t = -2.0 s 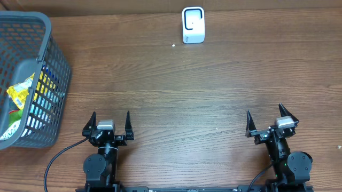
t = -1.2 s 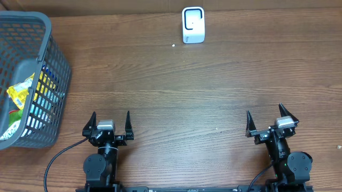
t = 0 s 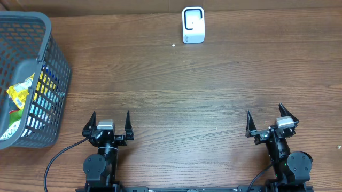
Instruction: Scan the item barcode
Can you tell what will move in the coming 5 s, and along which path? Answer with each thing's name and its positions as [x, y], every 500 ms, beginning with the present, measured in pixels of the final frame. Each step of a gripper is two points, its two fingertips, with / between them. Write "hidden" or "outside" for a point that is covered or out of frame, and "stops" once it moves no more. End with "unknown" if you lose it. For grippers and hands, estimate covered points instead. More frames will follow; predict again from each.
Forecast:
teal packet: [47, 103] [47, 103] [47, 103] hidden hidden [47, 103] [47, 103] [47, 103] [47, 103] [47, 102] [45, 79]
robot's left gripper: [97, 113]/[126, 112] [101, 113]/[130, 114] [94, 99]/[125, 100] [94, 81]/[127, 79] [77, 71]/[106, 59] outside outside/[2, 86] [5, 110]/[17, 92] [27, 116]/[39, 99] [39, 108]/[39, 108] [6, 83]/[6, 83]

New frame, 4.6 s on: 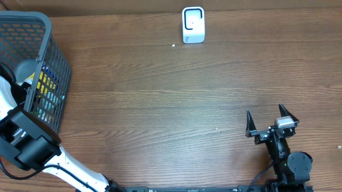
teal packet: [47, 102] [44, 74] [79, 56] [153, 73] [176, 89] stops
robot's left gripper: [39, 108]/[39, 108] outside [72, 55]/[72, 55] [168, 69]/[168, 69] [165, 78]/[181, 79] [71, 45]/[96, 36] outside/[10, 91] [14, 136]/[20, 115] [25, 137]/[30, 116] [32, 137]/[36, 118] [35, 129]/[35, 128]

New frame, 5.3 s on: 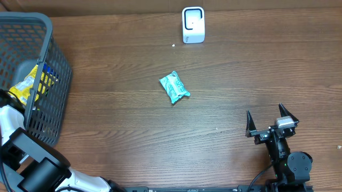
white tube with gold cap: hidden hidden hidden hidden [118, 41] [153, 69] [161, 87] [196, 83] [201, 95] [195, 95] [195, 95]
robot's left gripper: [38, 138]/[41, 126] [40, 134]/[41, 133] [30, 123]/[31, 122] outside [91, 36]/[92, 36] [153, 82]/[154, 82] [163, 97]/[164, 97] [197, 92]/[198, 92] [196, 101]/[209, 98] [189, 68]/[206, 64] [71, 39]/[92, 24]

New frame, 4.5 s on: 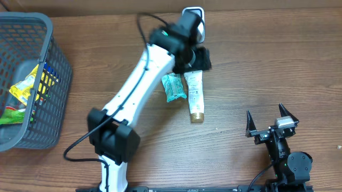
yellow and blue snack bag: [33, 84] [33, 84] [33, 84] [33, 84] [34, 84] [34, 84] [33, 80] [21, 76] [12, 65] [57, 36] [129, 58]
robot's left gripper: [189, 68]/[206, 64] [71, 39]/[92, 24] outside/[13, 64] outside/[16, 74] [9, 100]/[26, 78] [25, 104]/[36, 89] [29, 92]/[30, 92] [5, 71]/[5, 71] outside [26, 16]/[26, 16] [133, 41]/[134, 41]

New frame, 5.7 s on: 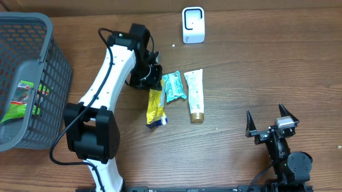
yellow and blue snack bag: [156, 104] [155, 111] [154, 114] stops
green and red snack bag: [26, 101] [26, 101] [26, 101] [26, 101] [26, 101] [26, 101] [31, 100] [35, 102] [35, 102] [35, 101] [36, 100]
robot's left gripper: [156, 90]/[160, 90] [119, 77]/[146, 73] [48, 42]/[80, 27] outside/[11, 65] [7, 105]/[24, 81] [23, 115]/[35, 98] [33, 110]/[34, 110] outside outside [21, 100]/[37, 79] [35, 109]/[49, 91]

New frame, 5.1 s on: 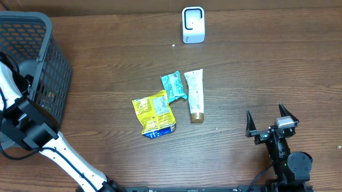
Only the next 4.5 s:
green and red snack bag: [36, 99] [32, 94] [41, 92] [44, 92] [44, 92] [44, 92] [44, 92] [45, 90] [43, 91] [17, 72]
robot's left gripper: [38, 106]/[47, 95] [35, 95]/[35, 95] outside outside/[8, 53] [7, 95]/[28, 74] [19, 103]/[38, 83] [25, 107]/[42, 88] [38, 104]/[54, 87] [47, 98]/[47, 97] [7, 77]/[8, 76]

